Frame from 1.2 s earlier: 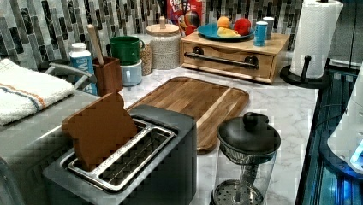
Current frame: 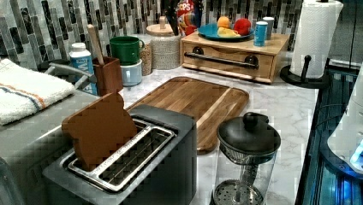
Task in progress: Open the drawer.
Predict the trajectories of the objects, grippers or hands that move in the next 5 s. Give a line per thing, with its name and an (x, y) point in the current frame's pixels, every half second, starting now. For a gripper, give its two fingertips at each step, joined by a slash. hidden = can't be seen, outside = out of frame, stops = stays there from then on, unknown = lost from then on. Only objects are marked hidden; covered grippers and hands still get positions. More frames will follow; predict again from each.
wooden drawer with black handle: (230, 57) (230, 57) (230, 57) (230, 57) (230, 57) (230, 57) (230, 57) (230, 57) (229, 58) (228, 59) (219, 67)
black robot gripper: (174, 31)/(198, 24) (193, 41)/(209, 33) (207, 45)/(220, 36) (211, 48)/(222, 39) (207, 53)/(219, 43) (209, 62)/(220, 52) (209, 69)/(221, 58) (209, 74)/(221, 63) (206, 74)/(220, 63) (202, 74)/(218, 65) (191, 86)/(206, 76)

